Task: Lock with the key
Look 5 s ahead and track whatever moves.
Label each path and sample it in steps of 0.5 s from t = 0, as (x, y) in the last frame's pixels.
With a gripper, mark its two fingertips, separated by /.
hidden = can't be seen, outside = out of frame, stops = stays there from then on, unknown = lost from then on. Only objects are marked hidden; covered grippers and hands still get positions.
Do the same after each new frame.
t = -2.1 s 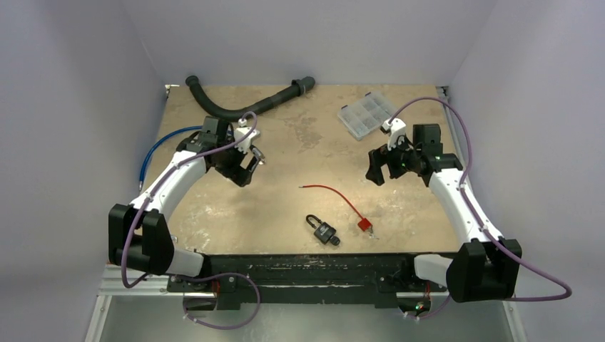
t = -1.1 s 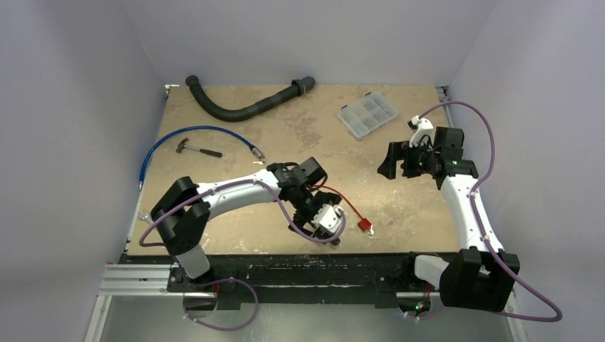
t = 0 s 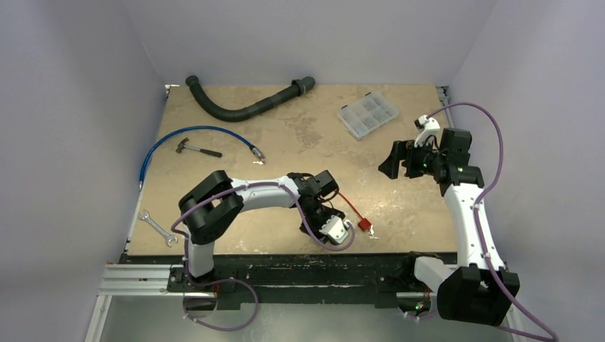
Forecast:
black padlock: (321, 230) hidden hidden hidden hidden hidden hidden hidden (344, 143) (345, 131) (340, 134)
robot's left gripper: (329, 229)/(319, 240) (329, 206)/(321, 221) (335, 171)/(332, 187) (339, 163)/(339, 180) (344, 159)/(345, 176) (347, 159)/(348, 177) (348, 160)/(348, 177) (348, 158)/(348, 176) (316, 127)/(322, 155) (306, 135)/(308, 142) (318, 133)/(317, 142)
robot's right gripper: (380, 166)/(402, 163) (369, 168)/(384, 166) (350, 176)/(358, 179) (340, 171)/(344, 176) (339, 169)/(342, 173) (336, 168)/(338, 172) (335, 168)/(338, 172) (337, 166)/(339, 169) (343, 144)/(344, 146) (345, 134)/(345, 134) (339, 137)/(338, 135)

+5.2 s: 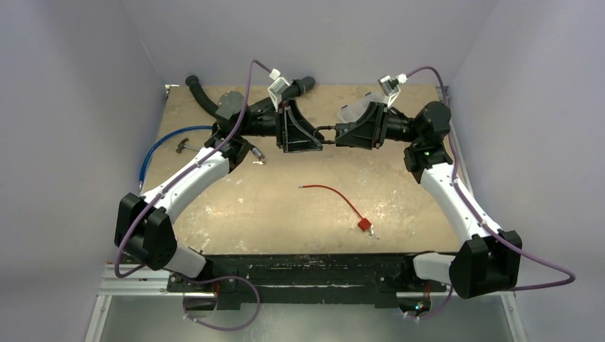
robot's left gripper: (323, 138)/(322, 145) (324, 141)/(324, 142) (324, 143)/(323, 145) (320, 139)/(320, 141) (322, 138)/(322, 139) (326, 141)/(326, 142) (329, 142)/(329, 143) (332, 141)/(331, 142) (335, 146)/(334, 147) (331, 145)/(331, 145) (328, 145)/(328, 146)

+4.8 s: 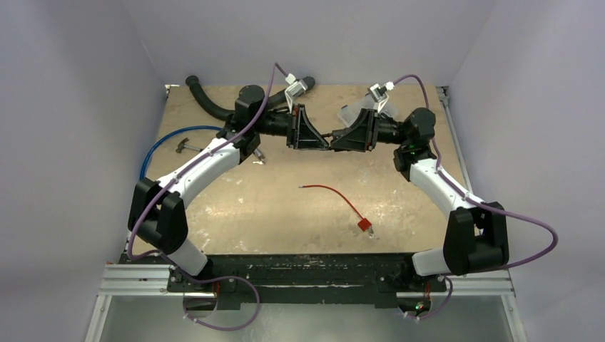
robot's left gripper: (329, 146)/(329, 146) (327, 145)/(327, 146) (328, 143)/(328, 144) (321, 128)/(321, 131) (327, 137)/(327, 138) (329, 140)/(329, 140) (330, 140)/(330, 140) (332, 138)/(332, 138) (332, 138)/(332, 138) (326, 138)/(326, 138) (323, 140)/(323, 140)

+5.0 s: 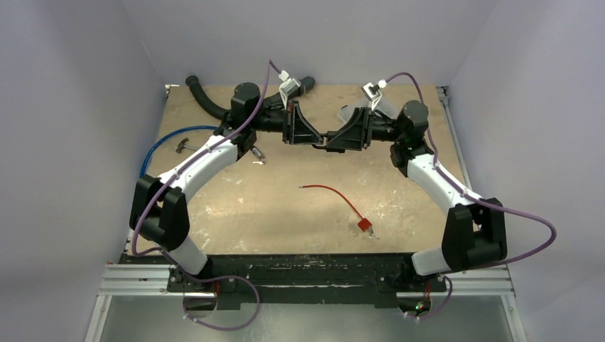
black padlock: (331, 142) (323, 144) (321, 142) (321, 141) (318, 140) (305, 133) (295, 130) (293, 133) (293, 137) (299, 148) (310, 160)
black-headed key: hidden (337, 145) (338, 142) (338, 141) (337, 141) (355, 136) (396, 138) (419, 151) (420, 161) (420, 162) hidden
robot's left gripper: (323, 139)/(323, 140) (314, 142)/(314, 142) (312, 141)/(312, 142) (313, 138)/(313, 138) (309, 137)/(310, 138) (292, 125)/(292, 125) (288, 127)/(288, 127) (286, 132)/(287, 132) (285, 135)/(286, 136) (289, 142)/(290, 142) (305, 158)/(306, 158)
robot's right gripper: (328, 144)/(326, 141) (336, 144)/(336, 141) (342, 147)/(343, 145) (340, 143)/(341, 141) (340, 139)/(340, 139) (355, 136)/(355, 136) (407, 135)/(407, 135) (424, 149)/(424, 149) (421, 157)/(424, 159) (418, 149)/(441, 154) (362, 145)/(381, 128)

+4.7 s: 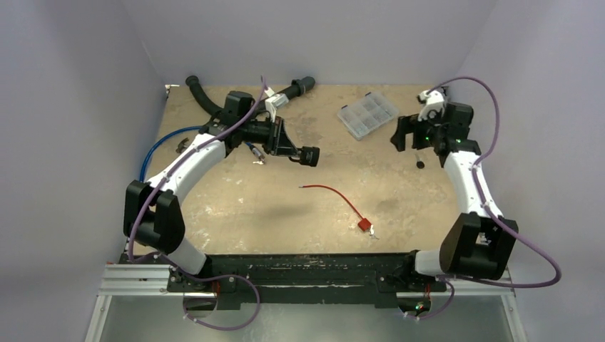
black padlock: (306, 156) (314, 163) (318, 167) (320, 168) (320, 168) hidden hidden (401, 164) stops
robot's left gripper: (299, 153)/(300, 153) (308, 160)/(309, 160) (315, 163)/(315, 163) (316, 163)/(317, 163) (317, 164)/(317, 164) (302, 146)/(313, 152) (292, 135)/(307, 142) (289, 131)/(305, 139) (288, 130)/(304, 140) (288, 133)/(303, 147) (279, 131)/(298, 143)
robot's right gripper: (393, 139)/(417, 133) (336, 161)/(348, 135) (320, 184)/(326, 154) (319, 180)/(327, 151) (318, 175)/(323, 157) (337, 171)/(345, 157) (382, 166)/(396, 163) (395, 164)/(409, 163) (394, 158)/(415, 158) (393, 142)/(413, 140) (355, 197)/(366, 186)

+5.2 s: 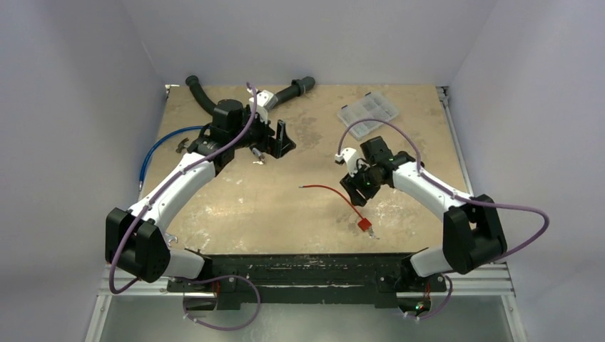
red cable lock: (345, 203) (345, 203) (345, 203) (345, 203) (340, 196) (331, 182) (321, 177) (315, 178) (314, 173) (313, 168) (313, 164)
robot's left gripper: (275, 133)/(295, 144) (269, 133)/(290, 144) (267, 132)/(289, 143) (266, 132)/(288, 143) (270, 136)/(288, 148) (290, 157)/(298, 170) (303, 175)/(306, 183) (302, 173)/(303, 173) (296, 168)/(296, 168) (297, 163)/(297, 164) (301, 155)/(301, 156)
robot's right gripper: (352, 204)/(361, 193) (349, 213)/(355, 204) (351, 213)/(355, 206) (353, 211)/(354, 210) (351, 194)/(351, 194) (348, 170)/(348, 170) (339, 172)/(339, 172) (330, 185)/(340, 161) (334, 187)/(345, 164) (332, 196)/(336, 173) (330, 190)/(331, 179)

